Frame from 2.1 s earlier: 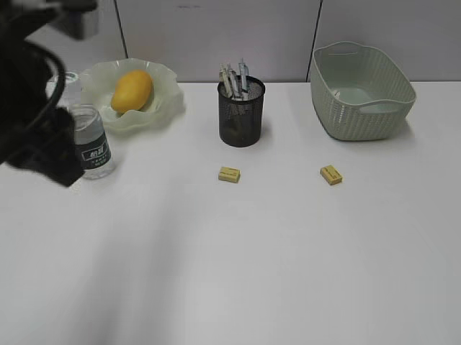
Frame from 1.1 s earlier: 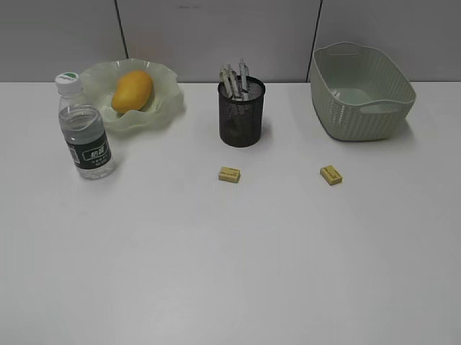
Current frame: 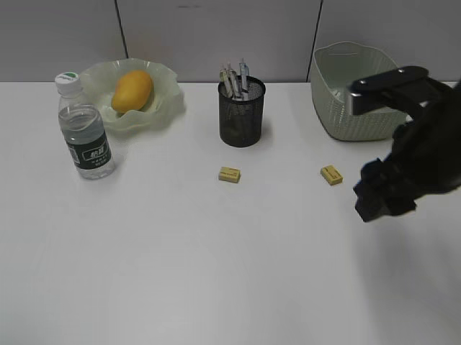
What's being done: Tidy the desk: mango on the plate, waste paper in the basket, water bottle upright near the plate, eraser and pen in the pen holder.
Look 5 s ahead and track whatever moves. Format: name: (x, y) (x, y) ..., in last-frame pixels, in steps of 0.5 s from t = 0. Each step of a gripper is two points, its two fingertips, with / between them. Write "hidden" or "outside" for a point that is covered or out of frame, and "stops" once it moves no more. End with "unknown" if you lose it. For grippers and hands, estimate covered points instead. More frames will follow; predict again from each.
small yellow eraser: (331, 175) (331, 175) (331, 175) (330, 175) (328, 176) (328, 160) (284, 96) (247, 61) (243, 89) hidden hidden
robot's right gripper: (366, 211)/(400, 195) (318, 148)/(349, 139) (335, 151)/(363, 143) (321, 175)/(347, 167) (315, 181)/(334, 175) (321, 174)/(332, 171) (279, 75)/(291, 73) (238, 60)/(250, 58) (227, 79)/(253, 75) (241, 82)/(271, 75) (275, 52)/(312, 44)

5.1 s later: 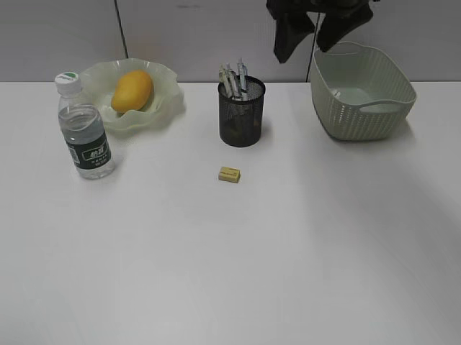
robot's left gripper: outside outside outside outside outside outside (77, 112)/(115, 127) (173, 123)/(206, 136) (211, 148)/(241, 157) (208, 163)/(236, 170) (215, 164)/(241, 170)
robot's right gripper: (282, 57)/(319, 48) (355, 150)/(398, 136) (425, 227)/outside outside outside stops

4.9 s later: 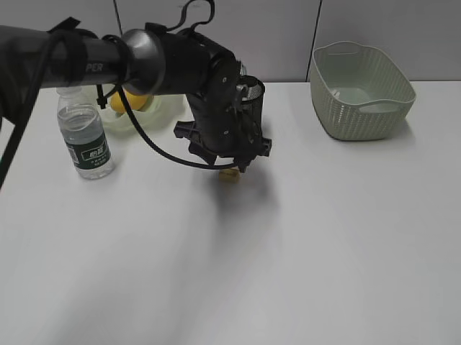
robot's left gripper: (216, 161)/(242, 166) (216, 172)/(234, 176) (219, 158)/(236, 162) (242, 56)/(259, 59) (231, 61)/(249, 64) (224, 59)/(251, 63) (185, 66)/(216, 75) (213, 76)/(244, 85) (142, 156)/(172, 173) outside/(28, 254) outside

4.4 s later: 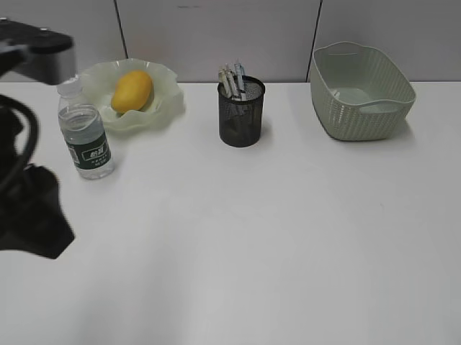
robot's left gripper: (30, 216)/(63, 238) outside outside stops

